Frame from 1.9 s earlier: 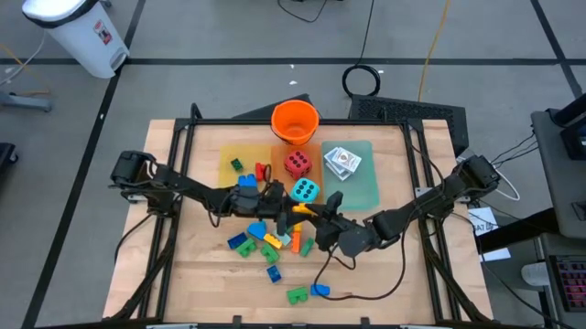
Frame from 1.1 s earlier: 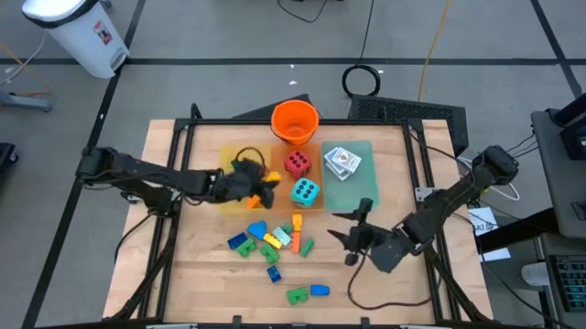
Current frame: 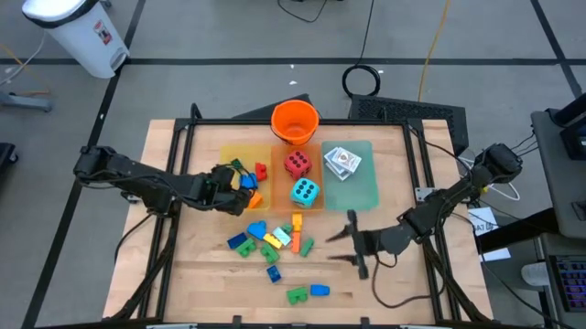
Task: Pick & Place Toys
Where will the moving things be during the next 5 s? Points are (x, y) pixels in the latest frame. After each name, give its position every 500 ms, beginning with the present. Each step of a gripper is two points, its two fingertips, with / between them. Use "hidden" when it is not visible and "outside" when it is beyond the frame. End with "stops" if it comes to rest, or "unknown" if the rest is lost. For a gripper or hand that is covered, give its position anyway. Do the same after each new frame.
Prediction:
narrow blue toy block: (320, 290) (320, 290) (320, 290) (320, 289) (319, 282) (320, 242) (304, 215) (301, 206) (300, 201) (272, 177) (238, 171)
robot's left gripper: (225, 178)/(245, 187) (235, 178)/(255, 188) (235, 176)/(255, 186) (237, 179)/(257, 189) (238, 179)/(257, 189) (277, 187)/(288, 203) (301, 203)/(305, 222) (303, 199)/(307, 212) (304, 201)/(306, 206) (274, 170)/(279, 174) (234, 169)/(241, 171)
robot's right gripper: (327, 253)/(325, 240) (328, 290)/(320, 277) (321, 300)/(317, 276) (317, 295)/(315, 276) (319, 287)/(318, 281) (320, 246)/(319, 239) (304, 214)/(304, 208) (300, 211)/(300, 205) (299, 210)/(300, 201) (329, 217)/(332, 203) (333, 220)/(335, 209)

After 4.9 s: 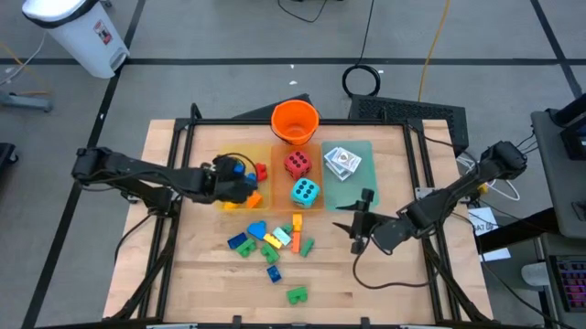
narrow blue toy block: (238, 171) hidden hidden hidden hidden hidden hidden hidden (232, 186) stops
green notched toy block: (297, 295) (297, 295) (297, 295) (297, 295) (297, 295) (303, 293) (303, 287) (303, 280) (317, 229) (312, 220) (308, 222)
robot's left gripper: (237, 168)/(244, 171) (229, 170)/(243, 175) (231, 169)/(250, 177) (233, 169)/(252, 177) (241, 168)/(260, 177) (245, 169)/(263, 178) (246, 170)/(264, 179) (253, 173)/(269, 184) (289, 193)/(295, 214) (309, 207)/(310, 231) (311, 205)/(313, 229)
robot's right gripper: (334, 220)/(336, 208) (332, 220)/(335, 209) (324, 231)/(325, 219) (311, 274)/(305, 257) (306, 297)/(299, 278) (303, 298)/(297, 281) (303, 300)/(297, 286) (300, 289)/(297, 283) (313, 232)/(314, 225) (309, 224)/(310, 218) (304, 226)/(304, 220)

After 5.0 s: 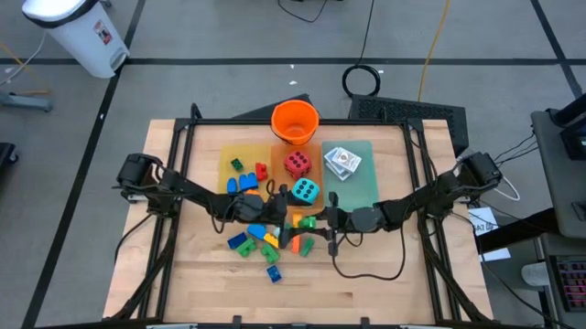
yellow toy block: hidden hidden hidden hidden (231, 205) (231, 205) (233, 205) (239, 198) (241, 196) (241, 196) hidden
green notched toy block: (308, 222) (306, 217) (304, 211) (284, 195) (251, 171) (244, 161) (246, 165) (248, 163) stops
robot's left gripper: (311, 205)/(313, 229) (312, 210)/(312, 229) (313, 216)/(313, 225) (285, 185)/(288, 193) (251, 164)/(255, 169) (245, 157)/(250, 160) (239, 155)/(254, 163) (247, 154)/(259, 163) (250, 157)/(261, 167) (252, 160)/(262, 170) (262, 174)/(266, 189)
robot's right gripper: (304, 226)/(304, 220) (304, 226)/(304, 219) (304, 226)/(304, 218) (316, 230)/(316, 216) (317, 231)/(317, 217) (317, 230)/(317, 217) (317, 230)/(317, 217) (307, 251)/(305, 236) (310, 256)/(306, 244) (310, 257)/(309, 253) (317, 251)/(316, 246)

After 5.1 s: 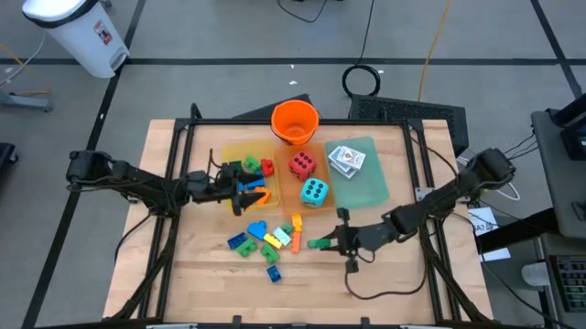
long green toy block: (320, 244) (320, 240) (321, 237) (318, 234) (317, 232) (310, 223) (273, 189) (234, 165) (234, 161) stops
robot's left gripper: (264, 177)/(266, 193) (281, 199)/(280, 220) (316, 218)/(315, 244) (318, 218)/(316, 244) (317, 218)/(317, 236) (316, 224)/(316, 231) (275, 186)/(278, 191) (245, 172)/(249, 175) (242, 169)/(253, 178) (262, 200)/(265, 212) (240, 231)/(242, 242)
robot's right gripper: (320, 247)/(319, 243) (322, 239)/(322, 235) (322, 239)/(322, 235) (318, 237)/(318, 233) (317, 237)/(317, 233) (317, 231)/(318, 225) (327, 245)/(327, 229) (324, 239)/(326, 224) stops

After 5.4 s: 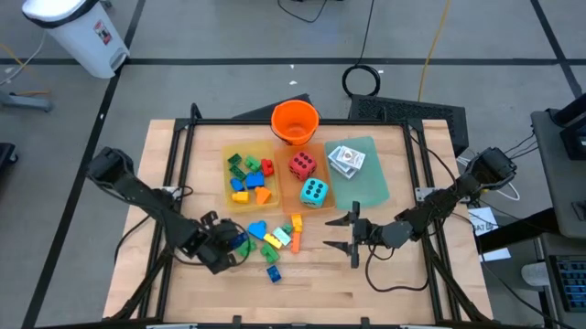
dark blue toy block: (237, 240) (237, 240) (237, 240) (238, 238) (237, 218) (248, 188) (258, 174) (261, 177) (263, 182) stops
robot's left gripper: (231, 236)/(234, 242) (230, 232)/(236, 241) (233, 233)/(241, 250) (233, 231)/(237, 241) (232, 227)/(235, 234) (239, 183)/(244, 189) (249, 170)/(260, 180) (247, 166)/(261, 180) (253, 191)/(264, 206) (247, 233)/(254, 254) (243, 235)/(254, 253)

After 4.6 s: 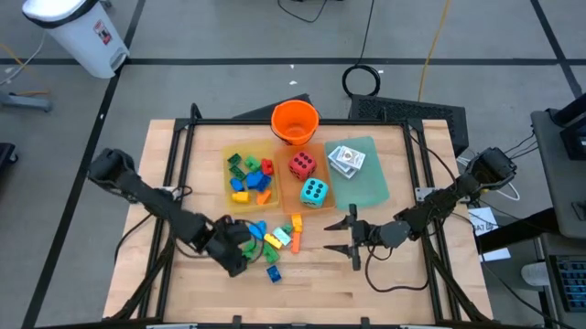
green arch toy block: (249, 250) hidden hidden hidden hidden hidden hidden hidden hidden hidden (262, 152)
robot's left gripper: (245, 237)/(252, 258) (243, 236)/(253, 254) (235, 239)/(245, 257) (229, 244)/(240, 262) (231, 245)/(237, 256) (237, 229)/(241, 238) (253, 175)/(260, 183) (250, 145)/(258, 150) (254, 149)/(262, 154) (253, 147)/(265, 158) (268, 172)/(274, 188)

